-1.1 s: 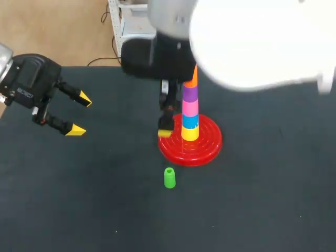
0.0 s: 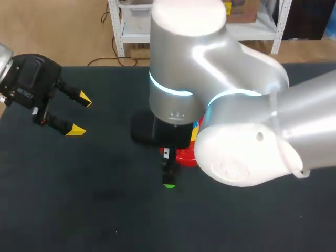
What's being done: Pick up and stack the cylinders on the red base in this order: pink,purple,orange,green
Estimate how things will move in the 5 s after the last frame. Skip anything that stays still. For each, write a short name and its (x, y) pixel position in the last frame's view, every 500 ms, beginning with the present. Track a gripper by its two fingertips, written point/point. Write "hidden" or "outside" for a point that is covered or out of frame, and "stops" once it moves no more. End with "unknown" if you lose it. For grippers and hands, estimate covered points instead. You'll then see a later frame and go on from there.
green cylinder: (170, 178) hidden (170, 178) (170, 178) (170, 179) (169, 159) (173, 127) (184, 89) (194, 51) (190, 54) (192, 56)
robot's right gripper: (169, 181)/(171, 149) (170, 188)/(171, 157) (170, 191)/(170, 162) (170, 192)/(170, 165) (171, 183)/(172, 175) (171, 172)/(171, 164) (175, 123)/(177, 115) (190, 75)/(192, 66) (195, 54)/(198, 46) (191, 57)/(193, 50) (193, 59)/(195, 53)

